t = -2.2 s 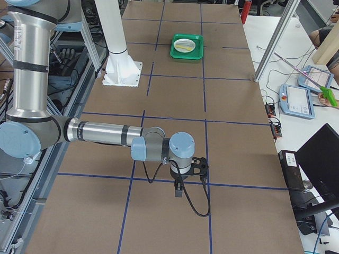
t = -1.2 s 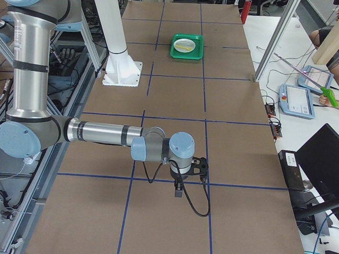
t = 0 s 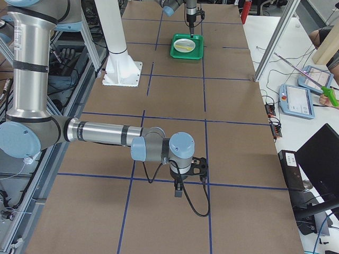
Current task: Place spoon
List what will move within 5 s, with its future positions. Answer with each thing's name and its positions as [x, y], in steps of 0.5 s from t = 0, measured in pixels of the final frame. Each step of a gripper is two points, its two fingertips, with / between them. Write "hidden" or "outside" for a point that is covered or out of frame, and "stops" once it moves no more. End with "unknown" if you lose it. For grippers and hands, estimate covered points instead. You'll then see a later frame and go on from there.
yellow plastic spoon: [184, 48] [184, 48] [184, 48] [184, 48] [184, 48] [183, 47] [183, 46] [183, 49] [183, 51] [183, 54] [183, 55]
right gripper: [192, 38]/[192, 35] [189, 42]/[189, 40] [186, 47]/[186, 45] [185, 50]/[185, 48] [184, 49]/[184, 48] [184, 47]/[184, 46] [183, 47]/[183, 46] [184, 49]/[184, 48] [184, 52]/[184, 51] stops

